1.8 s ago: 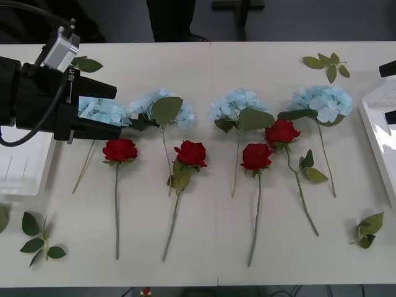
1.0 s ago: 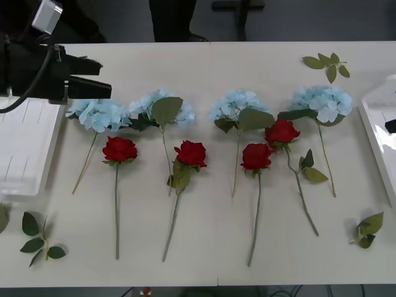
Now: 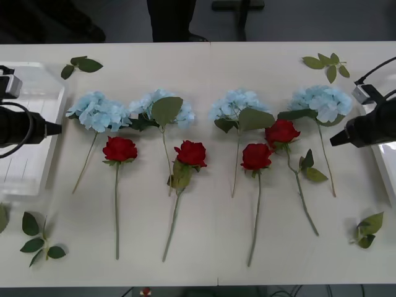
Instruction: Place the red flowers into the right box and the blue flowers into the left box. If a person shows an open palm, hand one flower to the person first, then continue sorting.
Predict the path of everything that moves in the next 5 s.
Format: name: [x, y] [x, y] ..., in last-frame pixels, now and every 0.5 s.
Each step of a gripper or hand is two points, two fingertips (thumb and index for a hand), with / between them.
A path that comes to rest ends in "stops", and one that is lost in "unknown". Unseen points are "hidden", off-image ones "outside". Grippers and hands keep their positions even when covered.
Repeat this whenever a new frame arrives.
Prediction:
blue hydrangea: [97, 129] [97, 129] [97, 129] [103, 128] [107, 129] [107, 129] [92, 116] [57, 89] [19, 79] [8, 95] [14, 118]
blue hydrangea: [320, 124] [320, 124] [320, 124] [320, 124] [328, 117] [340, 95] [332, 48] [302, 32] [272, 35] [255, 38] [251, 40]
left gripper: [61, 127]/[61, 131] [75, 127]/[78, 130] [83, 126]/[92, 129] [95, 126]/[107, 128] [104, 130]/[113, 132] [106, 135]/[110, 136] [88, 123]/[92, 124] [47, 99]/[51, 100] [9, 88]/[13, 90] outside outside
right gripper: [332, 139]/[330, 143] [313, 138]/[309, 142] [310, 140]/[301, 144] [315, 143]/[306, 146] [328, 139]/[322, 140] [342, 120]/[339, 122] [326, 73]/[325, 77] [287, 44]/[287, 50] [257, 28]/[257, 35] [240, 31]/[239, 38] [237, 37]/[235, 45]

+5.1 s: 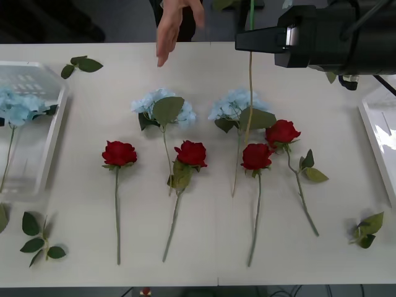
blue hydrangea: [251, 41] [253, 40] [277, 25] [270, 22] [266, 21] hidden hidden hidden hidden hidden hidden
left gripper: outside [58, 82]/[59, 86] [62, 93]/[63, 98] [62, 93]/[63, 98] [62, 93]/[63, 98] [62, 93]/[63, 98] [62, 93]/[63, 98] [62, 93]/[64, 98] [62, 93]/[64, 98] [106, 101]/[108, 105] [126, 166]/[132, 168]
right gripper: [236, 38]/[235, 46] [239, 37]/[238, 45] [267, 0]/[266, 0] outside outside outside outside [286, 11]/[271, 46] [318, 106]/[319, 112] [329, 150]/[327, 155] [301, 158]/[296, 161]
hand on the left: [202, 27]/[160, 66] [185, 102]/[188, 114] [181, 90]/[196, 118] [225, 36]/[230, 75] [257, 14]/[265, 42] outside outside outside outside outside outside

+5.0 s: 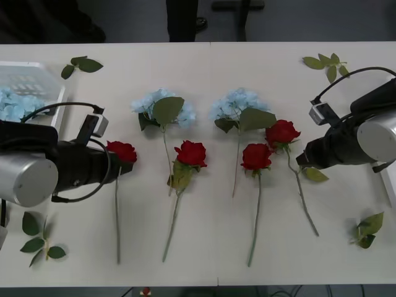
red rose: [118, 184] [118, 184] [118, 184] [118, 184] [117, 178] [116, 163] [120, 115] [147, 60] [217, 68] [254, 91] [258, 91]
red rose with leaves: [295, 163] [295, 163] [295, 163] [293, 165] [314, 152] [348, 134] hidden hidden [394, 126] stops
left gripper: [126, 166]/[132, 168] [111, 187]/[124, 188] [110, 172]/[127, 171] [114, 171]/[120, 171] [113, 168]/[118, 169] [113, 156]/[117, 157] [128, 104]/[131, 107] [157, 53]/[160, 57] [226, 56]/[229, 60] [264, 80]/[266, 83] [268, 79]/[271, 83]
right gripper: [301, 158]/[296, 161] [293, 166]/[283, 168] [295, 168]/[276, 170] [291, 171]/[285, 172] [311, 160]/[307, 162] [346, 145]/[342, 147] outside outside outside outside outside

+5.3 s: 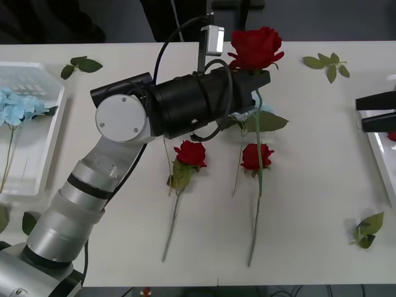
red rose: [257, 87] [255, 83] [253, 80] [252, 80] [251, 79] hidden hidden hidden hidden hidden hidden
left gripper: [267, 75]/[270, 79] [265, 71]/[267, 75] [263, 69]/[265, 72] [261, 67]/[267, 72] [250, 67]/[263, 74] [212, 86]/[222, 89] [173, 106]/[182, 104] [153, 123]/[165, 120] [159, 134]/[176, 132] stops
right gripper: [356, 104]/[362, 125] [297, 119]/[298, 138] [248, 133]/[246, 147] [242, 137]/[241, 143] [241, 136]/[241, 142] outside outside outside outside outside outside
hand on the right: outside outside outside outside outside outside outside [268, 72]/[248, 101] [260, 104]/[238, 133] [258, 113]/[237, 141] [258, 112]/[237, 140]

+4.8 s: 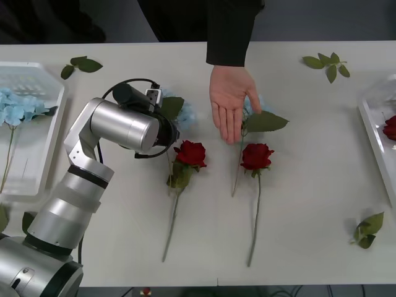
red rose: [257, 186] [257, 186] [257, 186] [257, 186] [257, 186] [257, 186] [259, 186] [268, 173] [297, 102] [249, 34] [245, 11]
right gripper: outside outside [323, 173]/[321, 178] [270, 196]/[264, 199] [260, 200]/[247, 203] [260, 200]/[243, 202] [259, 201]/[251, 203] [270, 189]/[266, 191] [298, 127]/[294, 130] [255, 17]/[251, 20] [252, 0]/[249, 1]
hand on the right: [259, 113]/[238, 141] [257, 112]/[236, 138] [254, 111]/[230, 138] [249, 111]/[226, 138] [247, 112]/[224, 137] [245, 112]/[222, 137] [243, 111]/[221, 137] [242, 112]/[220, 137] [235, 113]/[219, 137] [256, 108]/[251, 118] [240, 42]/[249, 40]

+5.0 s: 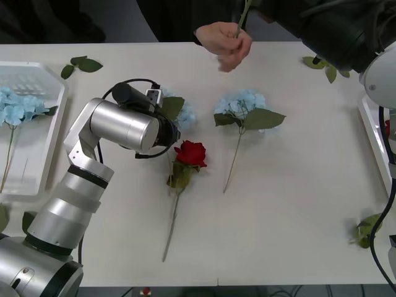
blue hydrangea: [163, 127] [163, 127] [163, 127] [163, 127] [163, 127] [163, 127] [148, 120] [83, 82] [24, 53] [4, 73] [5, 93]
left gripper: [160, 136]/[179, 134] [160, 136]/[179, 134] [160, 136]/[179, 134] [160, 136]/[179, 134] [160, 137]/[179, 135] [160, 141]/[173, 140] [146, 133]/[150, 133] [74, 99]/[78, 100] [17, 72]/[21, 73] outside outside
right gripper: [252, 0]/[249, 1] [255, 0]/[246, 0] [258, 24]/[252, 26] [262, 48]/[257, 52] [269, 79]/[266, 84] [282, 126]/[278, 131] [256, 132]/[248, 135] [247, 141]/[236, 142] [240, 149]/[225, 150] [238, 154]/[220, 153] [238, 154]/[218, 152]

